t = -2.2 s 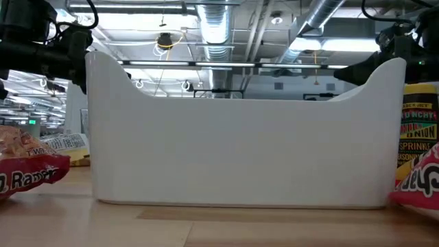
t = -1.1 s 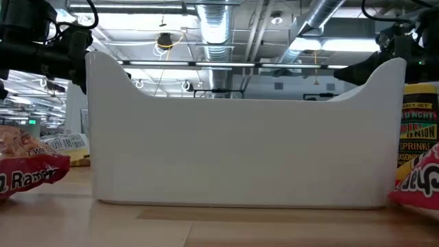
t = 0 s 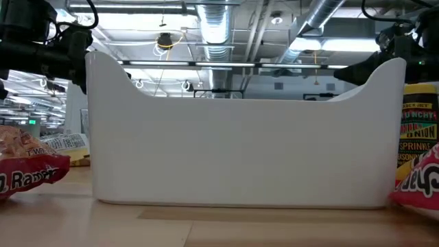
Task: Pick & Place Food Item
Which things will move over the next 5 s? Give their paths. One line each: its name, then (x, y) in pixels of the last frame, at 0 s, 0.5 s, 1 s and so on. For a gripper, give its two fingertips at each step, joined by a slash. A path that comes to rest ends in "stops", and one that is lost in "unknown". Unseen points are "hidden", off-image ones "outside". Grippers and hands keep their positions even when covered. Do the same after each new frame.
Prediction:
robot's left gripper: (130, 76)/(130, 76) (130, 77)/(130, 76) (130, 77)/(130, 76) (130, 76)/(130, 76) (130, 53)/(130, 52) (121, 19)/(121, 17) outside outside stops
robot's right gripper: (333, 75)/(333, 76) (333, 75)/(333, 76) (333, 75)/(333, 76) (333, 75)/(333, 76) (333, 75)/(333, 75) (335, 53)/(334, 54) (339, 36)/(339, 37) (338, 41)/(338, 42) (341, 31)/(340, 32) (344, 24)/(344, 24) (348, 53)/(348, 53)

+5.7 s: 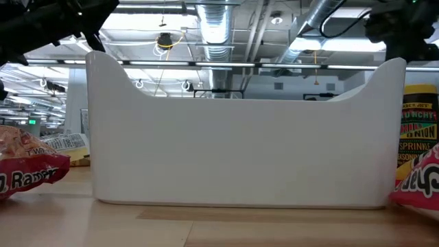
robot's right gripper: (387, 76)/(387, 76) (388, 79)/(388, 79) (388, 94)/(388, 94) (391, 95)/(391, 95) (389, 94)/(390, 96) (376, 94)/(385, 99) (376, 94)/(385, 99) (385, 112)/(394, 113) (380, 121)/(390, 122) (383, 132)/(388, 130) (385, 132)/(389, 130)

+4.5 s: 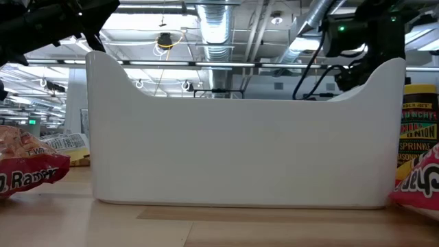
spice jar with white label: hidden hidden hidden hidden hidden (349, 62) (331, 54) (311, 53) (313, 72) (312, 104) hidden
robot's right gripper: (383, 132)/(388, 130) (385, 132)/(389, 130) (385, 131)/(388, 130) (389, 130)/(392, 128) (382, 109)/(383, 113) (358, 68)/(358, 80) (321, 40)/(324, 51) (307, 49)/(314, 56) (306, 74)/(315, 76) (309, 108)/(315, 108) (311, 121)/(318, 122)

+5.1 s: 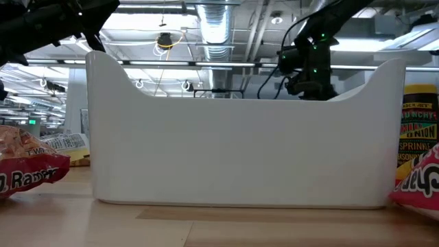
robot's right gripper: (314, 124)/(320, 125) (309, 125)/(317, 125) (315, 133)/(321, 133) (314, 133)/(323, 133) (314, 133)/(323, 133) (313, 129)/(321, 129) (302, 116)/(310, 118) (306, 94)/(313, 97) (313, 64)/(316, 69) (304, 57)/(305, 58) (300, 58)/(300, 58)

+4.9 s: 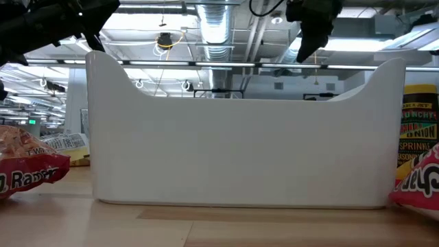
robot's right gripper: (298, 61)/(298, 61) (312, 42)/(312, 43) (335, 19)/(334, 19) (328, 13)/(328, 14) outside (290, 27)/(290, 28) (308, 79)/(308, 79) (309, 91)/(310, 91) (300, 87)/(302, 88) (293, 84)/(301, 90) (298, 92)/(305, 96)

